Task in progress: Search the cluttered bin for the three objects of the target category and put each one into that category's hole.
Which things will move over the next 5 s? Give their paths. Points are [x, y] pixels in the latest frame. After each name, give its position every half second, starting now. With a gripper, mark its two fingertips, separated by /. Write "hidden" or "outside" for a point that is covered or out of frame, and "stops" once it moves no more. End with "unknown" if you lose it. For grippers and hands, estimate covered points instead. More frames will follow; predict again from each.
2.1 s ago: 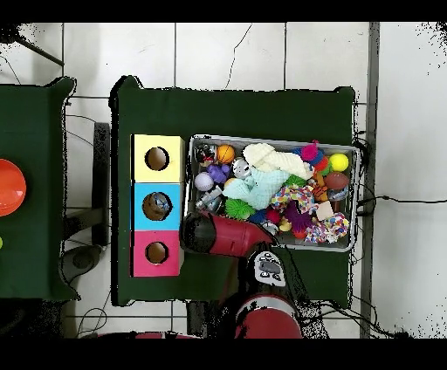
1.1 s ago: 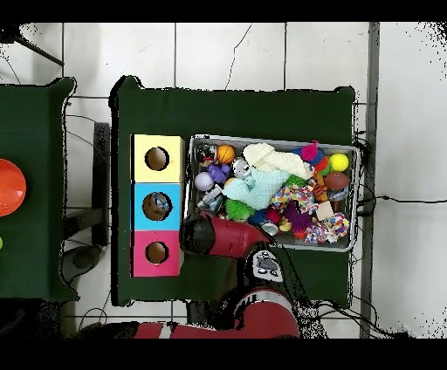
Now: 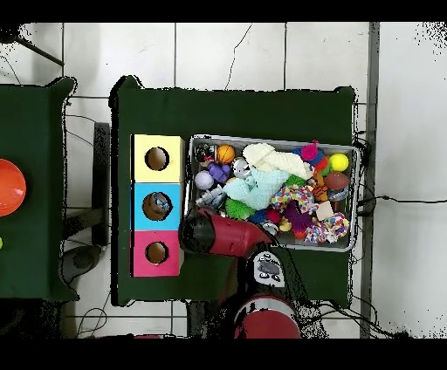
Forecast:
gripper: [210, 211]/[210, 211] [204, 210]/[217, 210] [204, 210]/[217, 210] [209, 210]/[223, 211] [212, 215]/[225, 215] [208, 215]/[221, 215] [207, 213]/[220, 214] [208, 212]/[221, 212] [211, 207]/[224, 207] [213, 204]/[226, 204] [210, 206]/[222, 206]

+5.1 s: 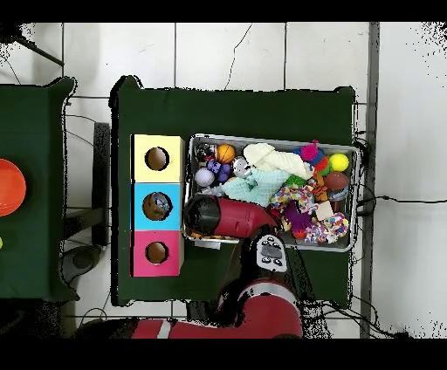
gripper: [212, 206]/[219, 206] [213, 206]/[218, 206] [209, 208]/[221, 208] [206, 203]/[219, 203] [212, 198]/[212, 198] [211, 198]/[211, 198] [210, 198]/[210, 198] [210, 199]/[210, 199] [210, 199]/[210, 199] [206, 199]/[212, 199] [201, 200]/[215, 199]

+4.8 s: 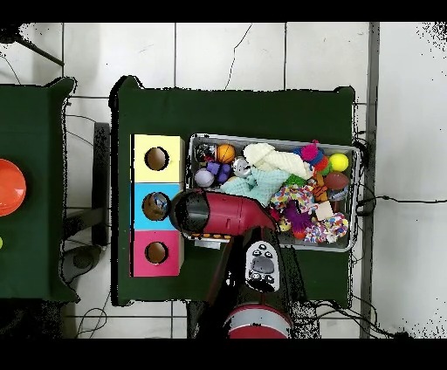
gripper: [201, 200]/[215, 199] [201, 199]/[215, 198] [200, 201]/[214, 201] [200, 202]/[213, 201] [200, 202]/[213, 201] [200, 201]/[213, 201] [207, 193]/[220, 193] [212, 190]/[226, 190] [204, 188]/[218, 187] [198, 187]/[207, 186] [198, 187]/[198, 187]

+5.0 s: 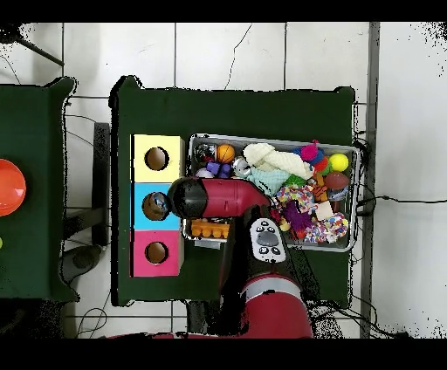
gripper: [198, 187]/[198, 187] [199, 187]/[199, 187] [197, 188]/[210, 186] [196, 188]/[210, 186] [196, 189]/[209, 188] [200, 193]/[213, 191] [201, 197]/[214, 195] [200, 200]/[213, 199] [201, 206]/[214, 205] [210, 209]/[223, 208] [223, 213]/[236, 212]

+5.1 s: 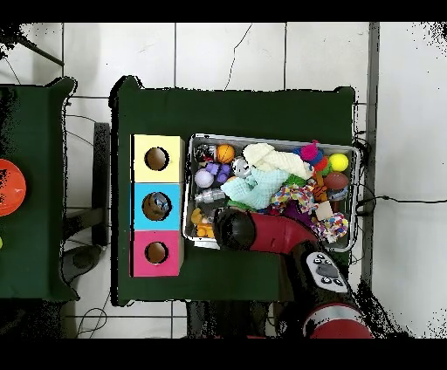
gripper: [226, 213]/[239, 212] [230, 213]/[243, 212] [216, 214]/[229, 212] [207, 215]/[220, 213] [211, 217]/[224, 216] [212, 217]/[225, 215] [215, 217]/[215, 217] [212, 219]/[212, 219] [212, 219]/[212, 219] [206, 220]/[218, 218] [206, 220]/[219, 218]

